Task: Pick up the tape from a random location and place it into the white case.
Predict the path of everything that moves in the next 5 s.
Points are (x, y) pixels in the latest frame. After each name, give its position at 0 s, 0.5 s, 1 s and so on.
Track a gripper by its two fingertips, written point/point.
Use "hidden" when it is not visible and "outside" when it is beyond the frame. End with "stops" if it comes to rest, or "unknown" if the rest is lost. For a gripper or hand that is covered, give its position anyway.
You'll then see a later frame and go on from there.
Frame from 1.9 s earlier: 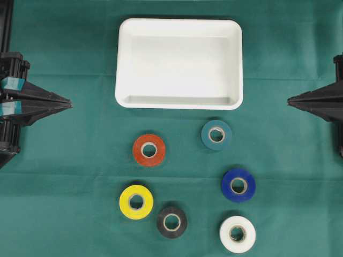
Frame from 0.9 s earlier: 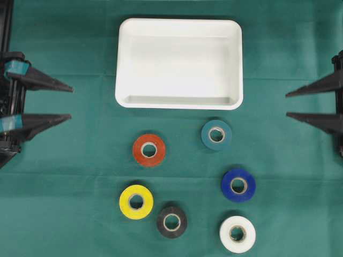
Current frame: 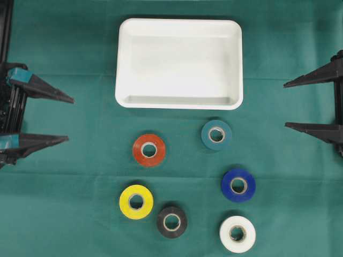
robot's left gripper: (75, 97)/(66, 145) (77, 100)/(68, 148) (116, 106)/(109, 153) (138, 109)/(131, 156) (144, 111)/(138, 157) (152, 121)/(147, 164) (149, 124)/(145, 166) (149, 124)/(145, 166) (149, 124)/(145, 166) (149, 130)/(146, 170) (149, 144)/(146, 180)
robot's right gripper: (291, 129)/(287, 81) (290, 129)/(286, 81) (286, 130)/(282, 81) (287, 129)/(282, 81) (286, 130)/(282, 82) (286, 130)/(281, 82) (285, 130)/(281, 82) (285, 130)/(281, 83) (285, 130)/(281, 83) (284, 130)/(280, 83) (281, 131)/(277, 84)

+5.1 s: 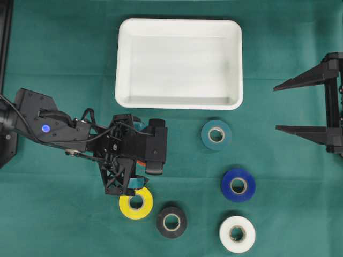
red tape roll: (149, 150) (149, 150) (149, 150) (149, 150) (148, 149) (144, 143) (140, 136) (137, 132) (137, 131) (137, 128) (134, 70)
robot's left gripper: (149, 146)/(146, 182) (147, 147)/(145, 181) (150, 147)/(148, 180) (148, 156)/(147, 167) (144, 157)/(144, 165) (142, 153)/(142, 162) (141, 144)/(141, 155) (136, 139)/(135, 150) (137, 139)/(135, 150) (137, 137)/(136, 148) (138, 79)/(140, 89)

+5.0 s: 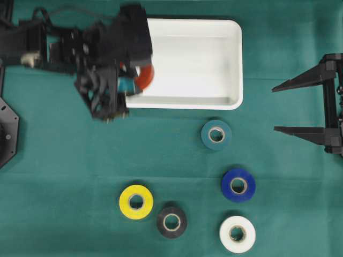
red tape roll: (135, 72) (121, 20) (149, 19) (174, 19) (184, 19) (183, 19) (183, 19) (182, 20) (181, 24) (180, 41) (180, 50)
robot's left gripper: (139, 82)/(140, 92) (124, 27)/(128, 36) (143, 29)/(147, 38) (184, 22)/(187, 31) (188, 25)/(191, 34) (187, 25)/(191, 34) (187, 25)/(191, 34) (187, 25)/(190, 34) (184, 33)/(187, 41) (183, 48)/(186, 55) (185, 56)/(187, 63)

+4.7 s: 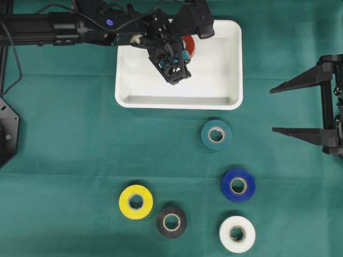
red tape roll: (180, 47) (180, 52) (180, 57) stops
robot's left gripper: (185, 52)/(188, 59) (184, 56)/(187, 63) (182, 44)/(192, 74) (183, 41)/(193, 72) (184, 27)/(194, 61) (194, 72)/(197, 109) (183, 78)/(185, 117) (144, 66)/(146, 110) (94, 67)/(94, 112) (85, 74)/(86, 117) (85, 74)/(86, 117)

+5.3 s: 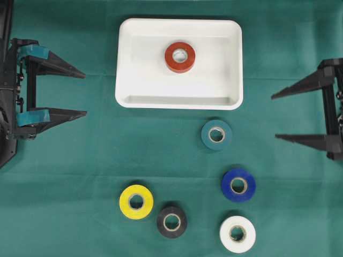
robot's left gripper: (85, 74)/(86, 117) (85, 74)/(85, 117) (85, 74)/(86, 117) (85, 75)/(85, 118) (85, 75)/(86, 118) (86, 82)/(85, 125) stops
robot's right gripper: (280, 140)/(274, 93) (290, 173)/(276, 127) (287, 174)/(273, 128) (239, 201)/(223, 155) (188, 241)/(170, 194) (175, 249)/(157, 203) (169, 227)/(160, 184) (170, 226)/(163, 184) stops

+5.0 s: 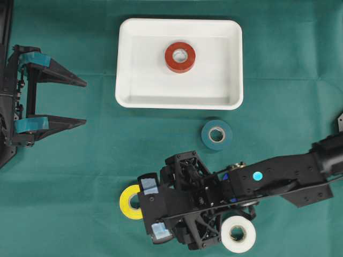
black tape roll: hidden (171, 222) (171, 222) (171, 222) (172, 222) (172, 221) (173, 222) (176, 224) (180, 222) (182, 220) (182, 220)
robot's right gripper: (171, 228)/(164, 186) (168, 228)/(162, 190) (169, 225)/(165, 190) (168, 226)/(165, 191) (166, 217)/(165, 198) (166, 215)/(165, 202) (167, 220)/(165, 206) (172, 219)/(171, 204) (178, 217)/(176, 201) stops

